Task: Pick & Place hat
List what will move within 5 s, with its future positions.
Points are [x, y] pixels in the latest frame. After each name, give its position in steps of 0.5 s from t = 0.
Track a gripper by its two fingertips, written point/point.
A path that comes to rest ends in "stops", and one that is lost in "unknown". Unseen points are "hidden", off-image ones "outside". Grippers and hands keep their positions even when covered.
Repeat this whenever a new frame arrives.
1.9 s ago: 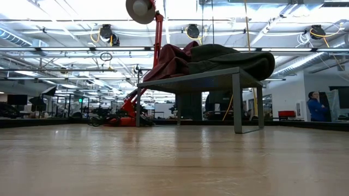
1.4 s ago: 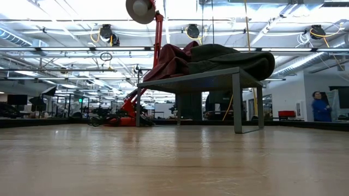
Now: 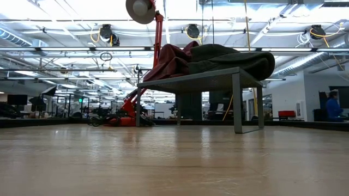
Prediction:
dark green cap: hidden hidden hidden hidden [265, 12] [255, 14] [244, 16] [237, 28] [231, 40] [229, 48] [229, 48]
robot's right gripper: outside outside outside outside outside outside outside outside [214, 18]/[214, 18] [205, 45]/[205, 45] [207, 53]/[204, 50]

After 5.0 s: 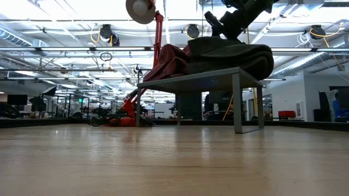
robot's left gripper: outside outside outside outside outside [87, 4]/outside [86, 20]/[72, 6] [82, 26]/[68, 12] [82, 41]/[70, 28] stops
robot's right gripper: [207, 53]/[204, 50] [214, 45]/[209, 38] outside/[219, 4] outside outside outside/[262, 13] [278, 5]/[266, 19] [288, 7]/[276, 20] [286, 35]/[275, 47] [288, 42]/[277, 54] [286, 19]/[275, 34]

